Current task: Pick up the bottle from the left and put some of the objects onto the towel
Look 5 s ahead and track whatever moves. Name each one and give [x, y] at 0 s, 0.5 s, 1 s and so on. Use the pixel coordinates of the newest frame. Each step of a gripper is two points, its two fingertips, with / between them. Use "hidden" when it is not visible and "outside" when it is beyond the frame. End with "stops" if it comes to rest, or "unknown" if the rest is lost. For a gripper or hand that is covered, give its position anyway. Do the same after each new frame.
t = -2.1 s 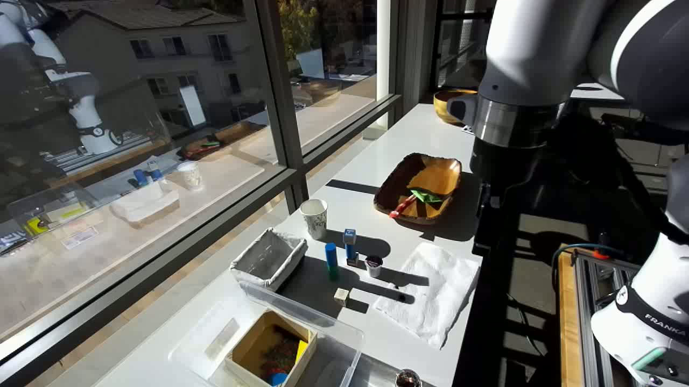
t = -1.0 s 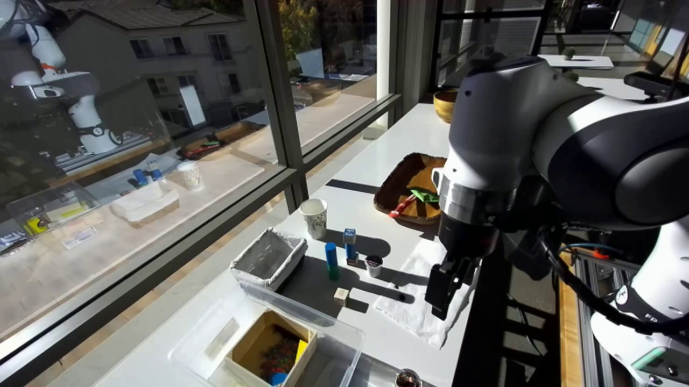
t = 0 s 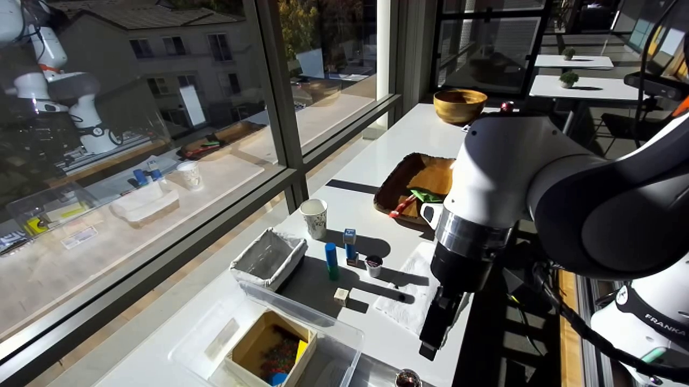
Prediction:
black robot gripper: [426, 357]/[440, 319] [431, 372]/[434, 339] [435, 386]/[424, 367] [442, 386]/[419, 368] [442, 386]/[410, 346] [438, 386]/[403, 343] [434, 385]/[399, 348] [424, 382]/[393, 338] [439, 386]/[408, 365] [437, 386]/[409, 371] [433, 386]/[408, 373]

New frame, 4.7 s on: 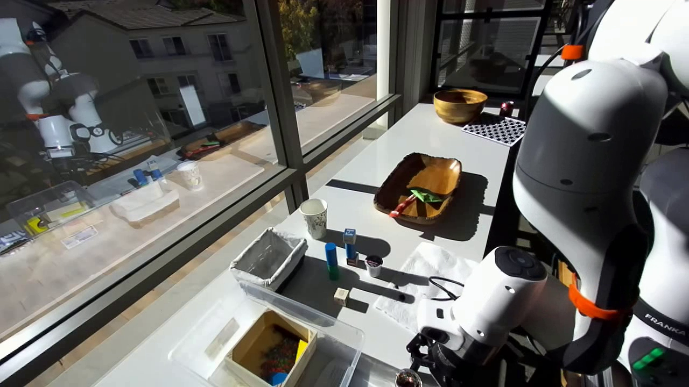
small white cup: [407, 384] [407, 384] [407, 384] [407, 384] [407, 384] [404, 382] [399, 377] [394, 372] [392, 367] [391, 358] [391, 349]
dark coffee grounds: [407, 381] [407, 381] [407, 381] [407, 381] [407, 381] [404, 378] [399, 374] [394, 369] [392, 364] [391, 356] [391, 347]
black robot gripper: [436, 386]/[409, 373] [428, 386]/[405, 372] [418, 386]/[400, 370] [411, 386]/[395, 367] [408, 386]/[392, 365] [405, 386]/[392, 364] [401, 386]/[391, 362] [396, 386]/[391, 361] [395, 382]/[391, 356] [394, 374]/[390, 348] [393, 364]/[390, 340]

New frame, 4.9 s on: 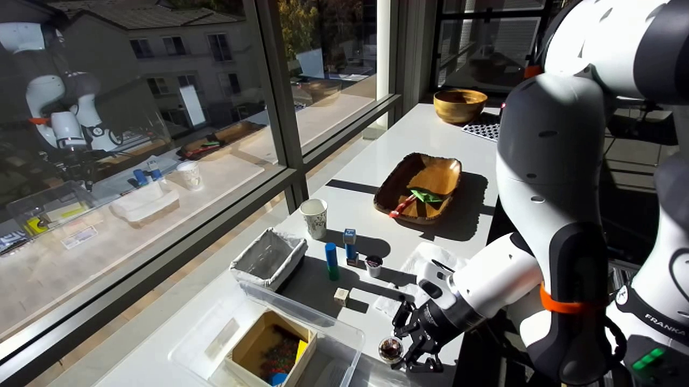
small white cup: [391, 352] [393, 333] [405, 301] [420, 290] [427, 275] [429, 271] hidden hidden hidden hidden hidden
dark coffee grounds: [391, 349] [393, 331] [405, 300] [419, 290] [427, 276] [428, 273] hidden hidden hidden hidden hidden
black robot gripper: [393, 367]/[390, 342] [397, 346]/[393, 324] [411, 311]/[405, 291] [429, 298]/[416, 282] [438, 281]/[421, 268] [440, 276]/[422, 265] [441, 271]/[424, 260] [442, 266]/[426, 256] [444, 261]/[427, 252] [437, 262]/[422, 252] [433, 264]/[419, 253]

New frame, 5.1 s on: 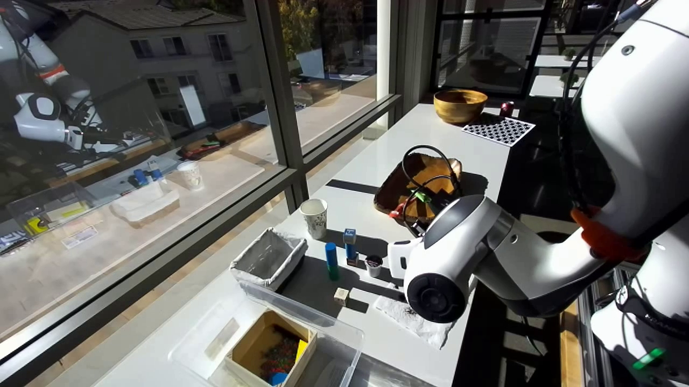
small white cup: hidden hidden hidden hidden hidden [430, 255] [430, 255] [424, 255] [416, 254] [412, 251] [407, 249]
black robot gripper: [433, 264]/[419, 254] [437, 262]/[422, 251] [441, 260]/[426, 248] [443, 259]/[428, 247] [442, 261]/[428, 248] [440, 263]/[427, 248] [439, 263]/[426, 248] [431, 264]/[423, 247] [422, 264]/[417, 246] [414, 261]/[415, 243] [409, 259]/[412, 241]

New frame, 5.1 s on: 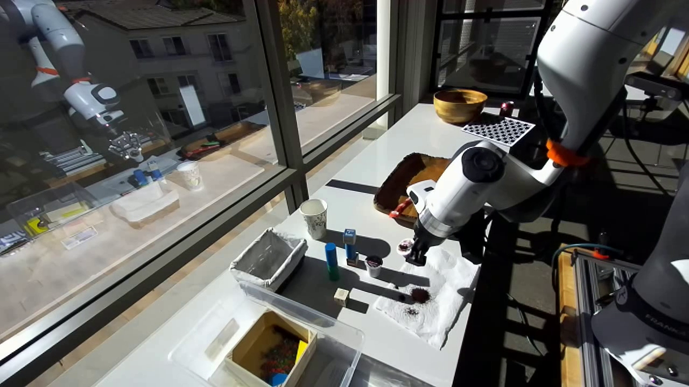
small white cup: [407, 248] [402, 244] [397, 247] [396, 252] [395, 256] stops
black robot gripper: [408, 259]/[411, 241] [402, 255]/[407, 238] [396, 256]/[402, 240] [395, 261]/[401, 244] [393, 265]/[400, 249] [391, 267]/[399, 250] [391, 269]/[401, 249] [392, 270]/[403, 249] [394, 268]/[408, 244] [411, 262]/[421, 236] [453, 286]/[460, 259]

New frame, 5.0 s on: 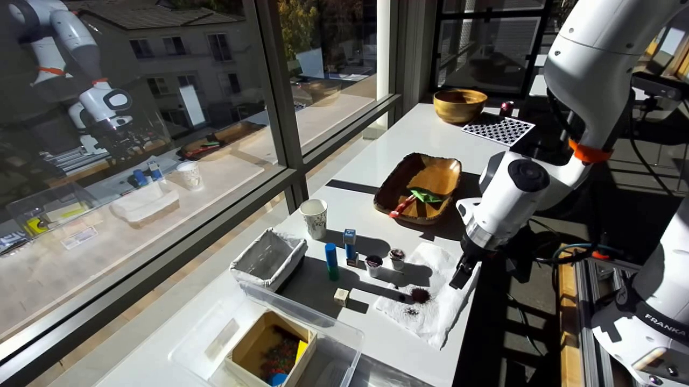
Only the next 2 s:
black robot gripper: [453, 286]/[460, 259] [439, 295]/[445, 267] [423, 297]/[432, 269] [419, 285]/[429, 259] [435, 261]/[434, 236]

